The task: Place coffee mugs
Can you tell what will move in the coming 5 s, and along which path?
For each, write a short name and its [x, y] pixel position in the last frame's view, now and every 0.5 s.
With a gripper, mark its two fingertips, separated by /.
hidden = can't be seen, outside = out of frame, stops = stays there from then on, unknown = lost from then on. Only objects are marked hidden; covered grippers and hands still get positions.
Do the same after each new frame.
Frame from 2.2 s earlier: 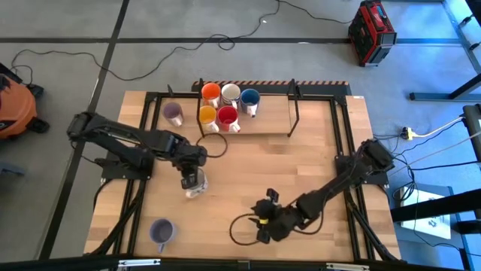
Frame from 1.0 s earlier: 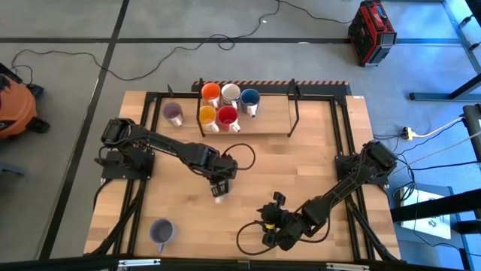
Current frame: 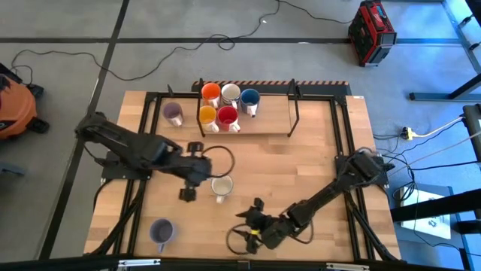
white patterned mug: [222, 187] [222, 187] [222, 185] [224, 182] [223, 180] [224, 177] [226, 178] [230, 177] [249, 165] [259, 146] [252, 129]
robot's left gripper: [207, 173]/[206, 179] [187, 174]/[187, 180] [190, 173]/[189, 179] [190, 173]/[189, 179] [190, 173]/[189, 179] [191, 173]/[190, 179] [191, 173]/[191, 179] [191, 173]/[191, 179] stops
robot's right gripper: [233, 230]/[237, 217] [218, 227]/[221, 215] [211, 218]/[215, 207] [222, 210]/[227, 200] [223, 200]/[230, 192] [224, 191]/[230, 186] [227, 190]/[229, 189] [231, 193]/[233, 192] [253, 178]/[255, 177] [263, 158]/[264, 157] [256, 140]/[257, 139]

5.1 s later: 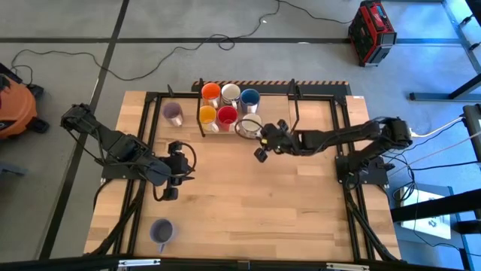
robot's left gripper: [195, 172]/[194, 178] [196, 171]/[196, 177] [197, 171]/[197, 178] [197, 171]/[197, 177] [197, 171]/[196, 177] [196, 169]/[196, 178] [191, 142]/[194, 152] [179, 120]/[184, 128] [175, 113]/[181, 119] [176, 115]/[182, 120] [180, 119]/[181, 120]
robot's right gripper: [256, 137]/[258, 136] [255, 132]/[256, 130] [252, 132]/[253, 131] [251, 131]/[254, 128] [252, 136]/[257, 129] [257, 167]/[261, 159] [267, 197]/[271, 187] [268, 197]/[272, 186] stops

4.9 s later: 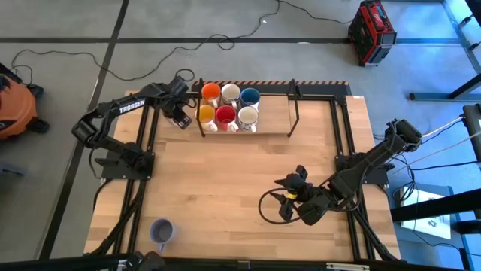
mauve mug with white handle: [174, 114] [175, 116] [177, 127] [184, 145] [195, 156] [216, 173] [233, 186] [238, 187] stops
robot's left gripper: [179, 118]/[181, 120] [181, 123]/[181, 123] [180, 133]/[180, 133] [187, 151]/[187, 151] [197, 162]/[197, 163] [215, 179]/[215, 180] [235, 193]/[235, 194] [239, 195]/[240, 196] [239, 193]/[240, 199] [234, 185]/[234, 192] [213, 176]/[213, 183]
robot's right gripper: [270, 194]/[275, 183] [270, 194]/[275, 184] [271, 193]/[275, 183] [272, 197]/[276, 187] [269, 197]/[275, 186] [270, 216]/[275, 202] [277, 225]/[280, 210] [277, 225]/[281, 210] [278, 225]/[281, 210] [275, 225]/[279, 210] [264, 222]/[269, 209]

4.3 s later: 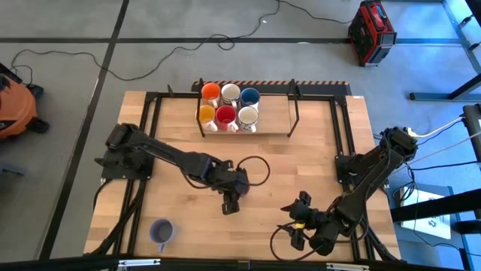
robot's left gripper: [238, 189]/[239, 196] [220, 182]/[220, 189] [209, 175]/[210, 181] [208, 173]/[209, 179] [221, 181]/[221, 187] [228, 189]/[228, 195] [226, 197]/[225, 203] [231, 189]/[231, 195] [224, 194]/[223, 200] [208, 180]/[208, 186] [208, 179]/[207, 185]
robot's right gripper: [278, 226]/[281, 211] [268, 224]/[273, 209] [256, 220]/[262, 208] [251, 208]/[257, 196] [249, 204]/[256, 192] [249, 195]/[256, 184] [255, 191]/[262, 179] [248, 198]/[255, 186] [251, 206]/[257, 194] [239, 206]/[248, 196] [239, 201]/[249, 193]

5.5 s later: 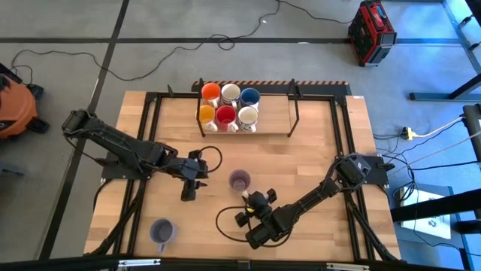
mauve mug with white handle: [240, 182] [257, 163] [271, 143] [272, 120] [273, 110] [273, 104] stops
robot's left gripper: [208, 179]/[207, 185] [197, 175]/[196, 182] [194, 169]/[192, 176] [195, 165]/[194, 172] stops
robot's right gripper: [243, 196]/[245, 195] [252, 187]/[254, 187] [273, 157]/[274, 156] [273, 132]/[274, 132] [273, 117]/[275, 117] [268, 118]/[270, 118] [269, 116]/[270, 116] [269, 115]/[271, 115] [268, 115]/[271, 115] [265, 114]/[274, 114] [266, 113]/[275, 112]

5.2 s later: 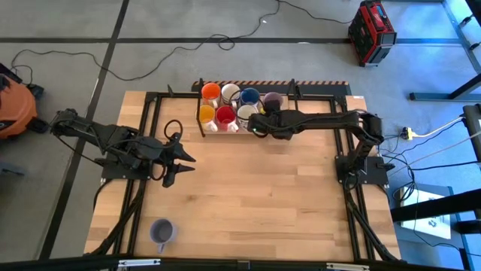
lavender-blue mug: [163, 233] [163, 233] [163, 233] [163, 233] [163, 233] [163, 233] [164, 232] [175, 228] [216, 209] [235, 201] [235, 201]
robot's left gripper: [196, 162]/[195, 169] [196, 162]/[195, 168] [196, 160]/[195, 167] [195, 165]/[194, 171] [187, 186]/[184, 193] [172, 213]/[168, 220] [166, 218]/[164, 224] [176, 220]/[176, 220] [220, 195]/[220, 196] [234, 190]/[234, 190] [233, 189]/[233, 195]
robot's right gripper: [265, 114]/[274, 113] [271, 110]/[279, 109] [272, 106]/[280, 105] [255, 130]/[264, 126] [229, 189]/[235, 181] [230, 208]/[234, 199] [235, 222]/[239, 213] [241, 228]/[244, 219] [264, 233]/[269, 225] stops

